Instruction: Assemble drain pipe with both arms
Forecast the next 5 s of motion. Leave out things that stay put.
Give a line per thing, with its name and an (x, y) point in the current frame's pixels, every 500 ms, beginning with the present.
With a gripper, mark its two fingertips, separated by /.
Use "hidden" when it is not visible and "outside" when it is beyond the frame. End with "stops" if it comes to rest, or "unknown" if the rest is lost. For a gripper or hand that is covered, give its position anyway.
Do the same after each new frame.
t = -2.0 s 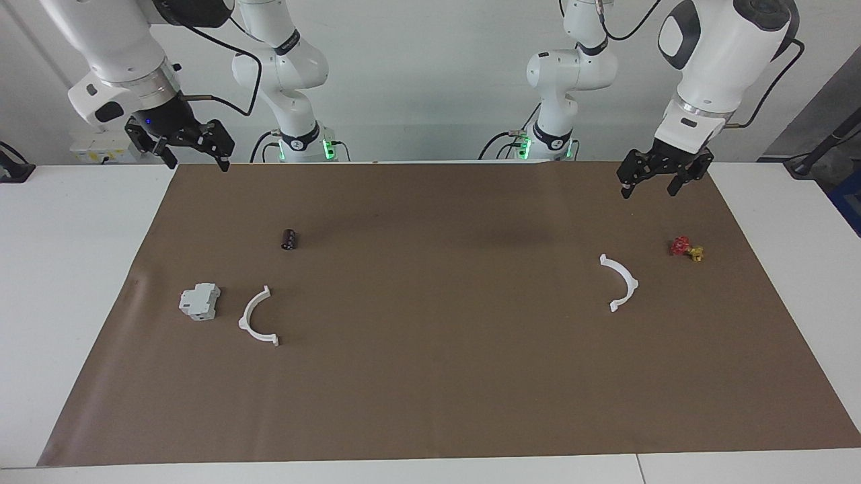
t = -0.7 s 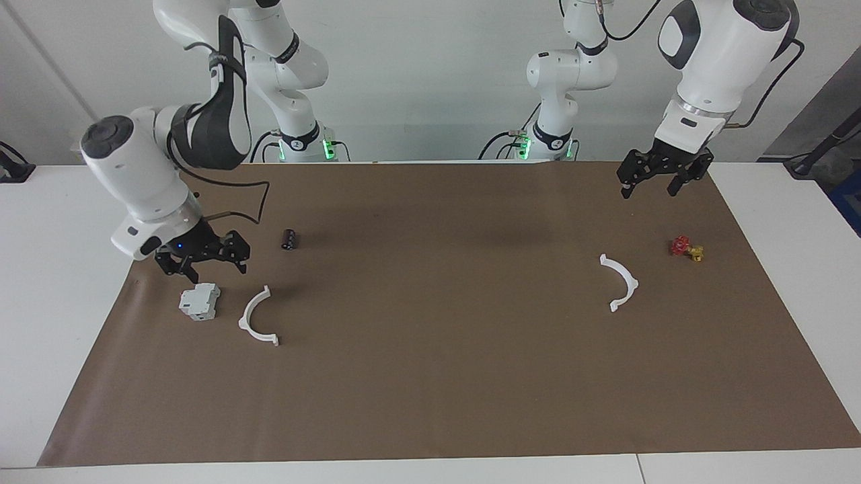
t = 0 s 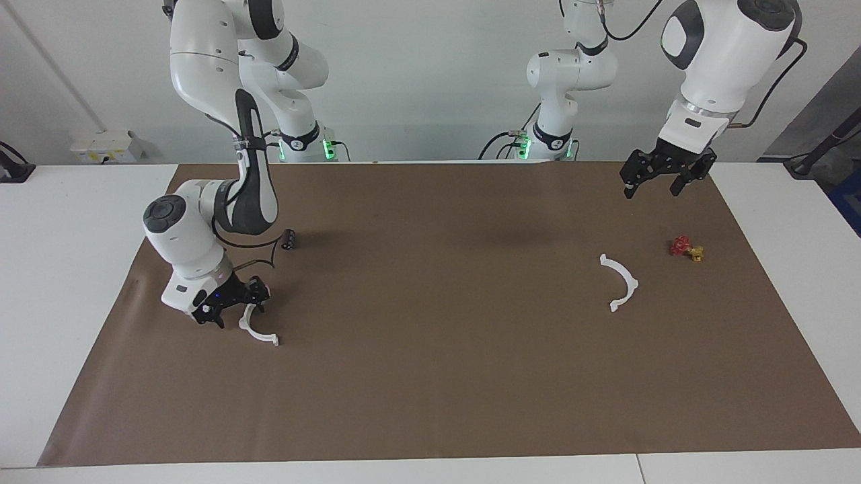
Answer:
white half-ring pipe clamp: (256, 316) (257, 315) (272, 312) (357, 301) (412, 285) (427, 282) stops
robot's right gripper: (223, 325)/(259, 311) (235, 323)/(248, 318) (256, 317)/(264, 315) (347, 294)/(354, 295) (401, 276)/(408, 278) (413, 278)/(420, 279) (417, 280)/(424, 281) (415, 280)/(422, 282) (410, 280)/(430, 284) (384, 263)/(422, 268) (277, 246)/(321, 249)

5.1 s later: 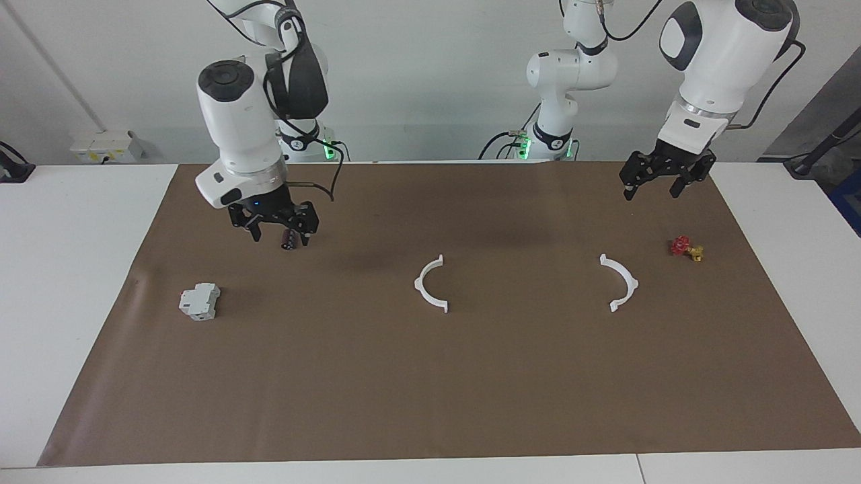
white half-ring pipe clamp: (622, 282) (622, 282) (622, 282) (622, 282) (622, 282) (622, 282) (617, 281) (591, 285) (527, 276) (477, 272) (470, 278)
robot's left gripper: (631, 196)/(674, 193) (633, 204)/(673, 200) (608, 237)/(642, 231) (605, 261)/(635, 252) (604, 267)/(630, 255) (605, 269)/(629, 257) (612, 268)/(620, 263) (600, 271)/(602, 270) (511, 262)/(512, 261) (462, 252)/(464, 250) (462, 265)/(463, 263)
robot's right gripper: (260, 239)/(305, 243) (206, 217)/(249, 222) (173, 208)/(218, 210) (172, 170)/(221, 169) stops

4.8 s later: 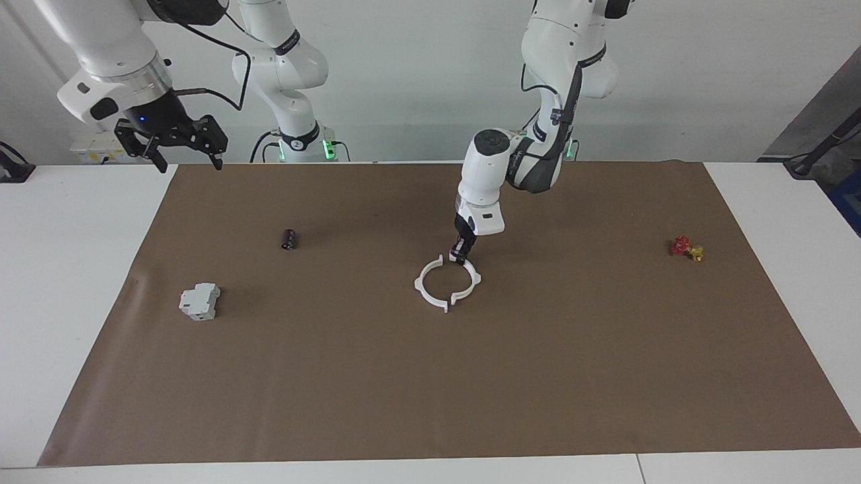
robot's left gripper: (460, 264)/(461, 262) (465, 259)/(466, 257) (472, 260)/(473, 258) (471, 261)/(472, 259) (464, 261)/(465, 258) (458, 267)/(459, 265) (456, 270)/(457, 268) (452, 270)/(453, 268) (450, 272)/(453, 266) (447, 278)/(458, 253) (454, 278)/(466, 251)

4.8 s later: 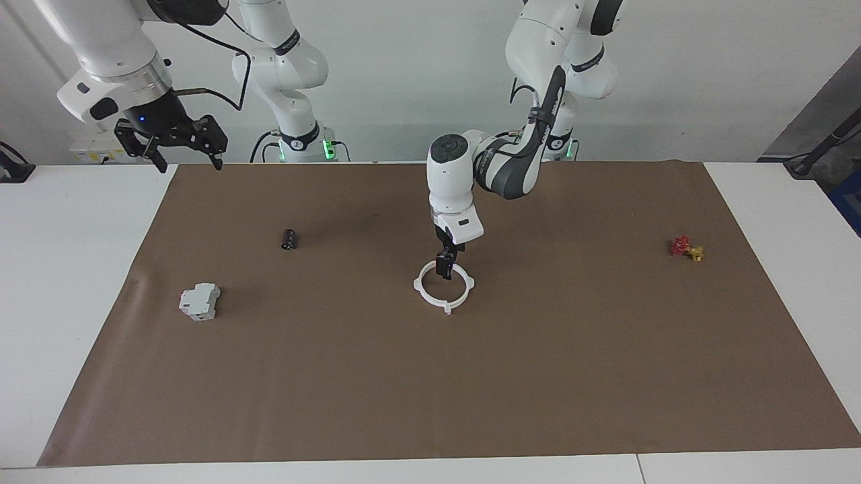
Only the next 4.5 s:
robot's left gripper: (448, 278)/(460, 252) (507, 254)/(526, 226) (640, 203)/(671, 185) (661, 181)/(702, 176) (656, 197)/(698, 192) (648, 187)/(692, 184) stops

